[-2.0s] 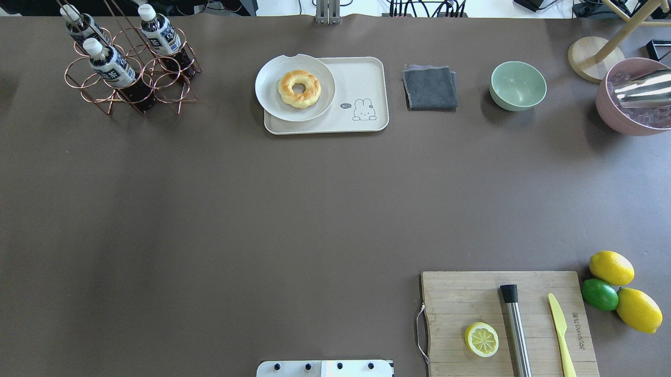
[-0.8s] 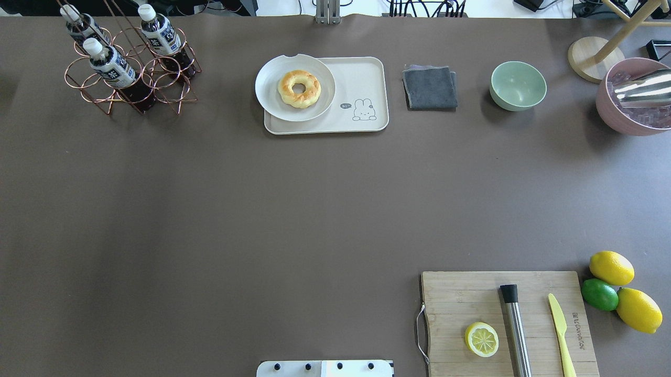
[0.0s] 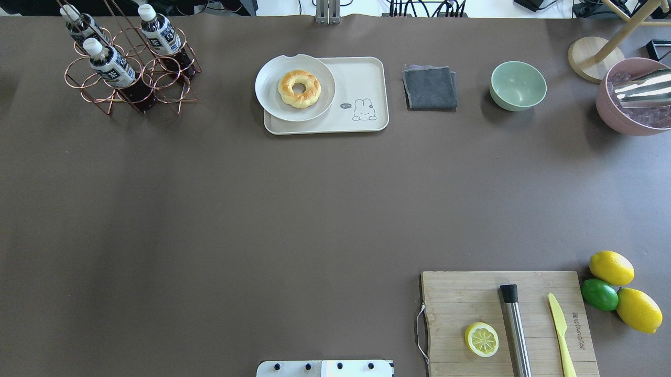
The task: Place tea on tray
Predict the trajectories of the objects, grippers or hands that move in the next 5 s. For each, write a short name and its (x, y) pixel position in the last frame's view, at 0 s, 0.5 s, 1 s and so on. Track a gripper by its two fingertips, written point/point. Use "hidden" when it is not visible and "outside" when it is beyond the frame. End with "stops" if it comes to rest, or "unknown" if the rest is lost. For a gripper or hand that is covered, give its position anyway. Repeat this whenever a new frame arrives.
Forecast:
robot's left gripper: outside outside outside outside outside outside outside outside (21, 55)/(61, 54) (55, 49)/(101, 52) (66, 50)/(112, 55)

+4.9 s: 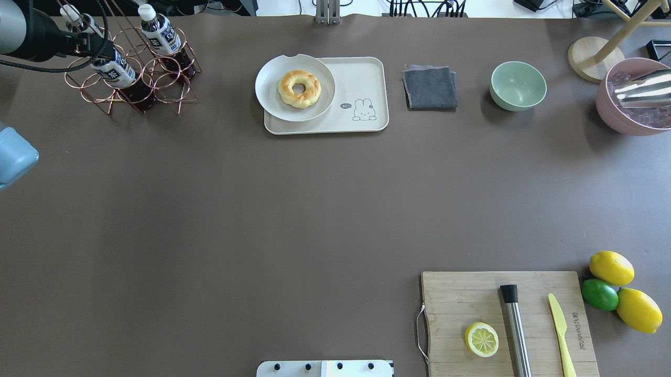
dark tea bottle with white cap: (122, 76) (122, 76) (122, 76) (122, 76) (122, 76) (122, 76) (122, 76) (119, 73) (115, 68) (107, 55) (80, 37)
robot's left gripper: (65, 51)/(111, 55) (54, 39)/(100, 49) (61, 36)/(101, 45) (73, 32)/(109, 40) (78, 34)/(110, 42) (78, 39)/(109, 46) (81, 41)/(106, 47) (88, 37)/(103, 41) (78, 24)/(93, 27) (63, 5)/(80, 8) outside

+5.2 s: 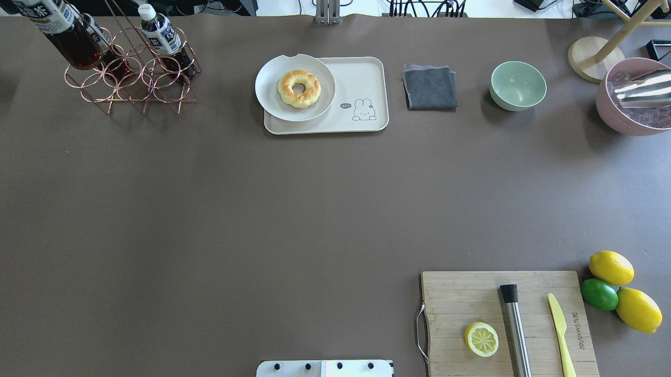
dark tea bottle with white cap: (65, 28) (74, 44) (129, 79) (229, 125) (293, 180) hidden hidden hidden hidden hidden hidden
robot's left gripper: outside outside (140, 53)/(162, 53) (231, 111)/(252, 110) (291, 163)/(311, 162) (311, 171)/(329, 170) (313, 175)/(331, 173) (311, 177)/(329, 176) (307, 180)/(324, 179) (299, 181)/(332, 179) (288, 165)/(339, 162)

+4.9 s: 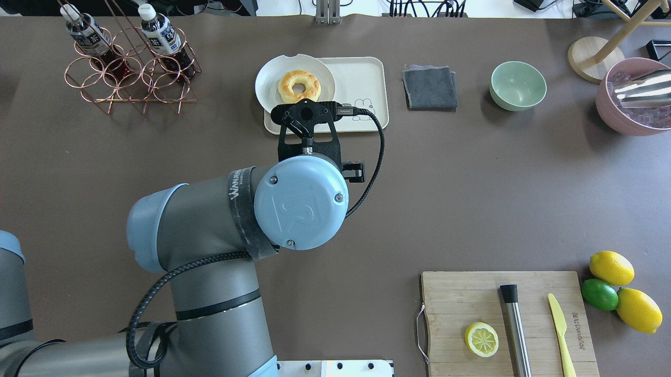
robot's left gripper: (290, 172)/(340, 169) (248, 111)/(300, 111) (139, 36)/(192, 48) (5, 1)/(66, 7) outside outside outside outside outside outside outside
robot's right gripper: outside outside outside (615, 64)/(656, 71) (478, 61)/(520, 65) (400, 80)/(449, 82) (359, 100)/(412, 105) (321, 140)/(374, 150) (302, 180)/(353, 184) (296, 176)/(344, 177) (297, 176)/(340, 176)

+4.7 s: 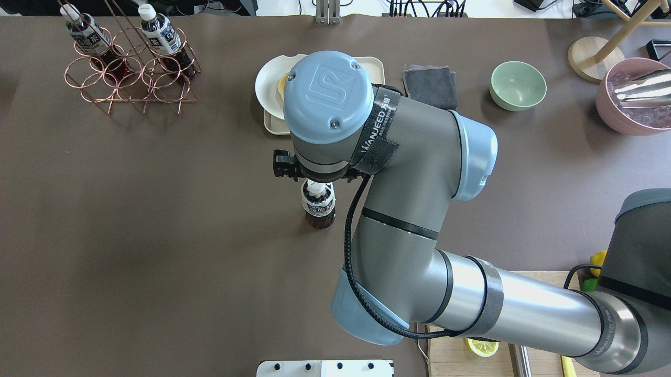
dark tea bottle with white cap: (319, 202) (319, 202) (319, 202) (329, 180) (340, 155) (354, 125) (369, 86) (368, 75) (366, 69) stops
robot's right gripper: (296, 174)/(341, 175) (298, 178)/(339, 178) (301, 184)/(334, 184) (305, 185)/(329, 185) (314, 158)/(331, 159) (350, 98)/(367, 98) (365, 34)/(382, 34) (367, 35)/(382, 35) (359, 44)/(374, 43) (361, 44)/(376, 44) (361, 44)/(379, 43)

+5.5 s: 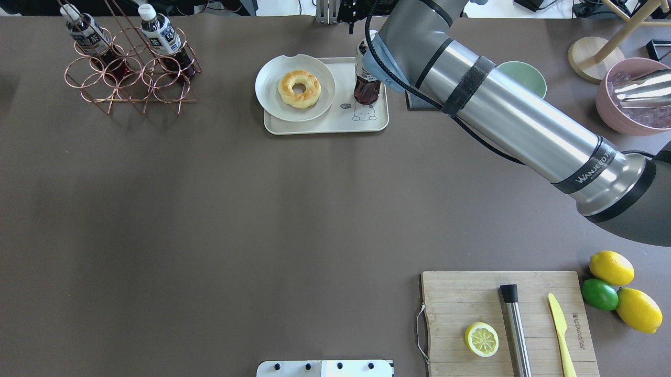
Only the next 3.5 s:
robot's right gripper: (350, 30)/(392, 30) (369, 4)/(418, 8) (525, 53)/(577, 45) outside outside stops

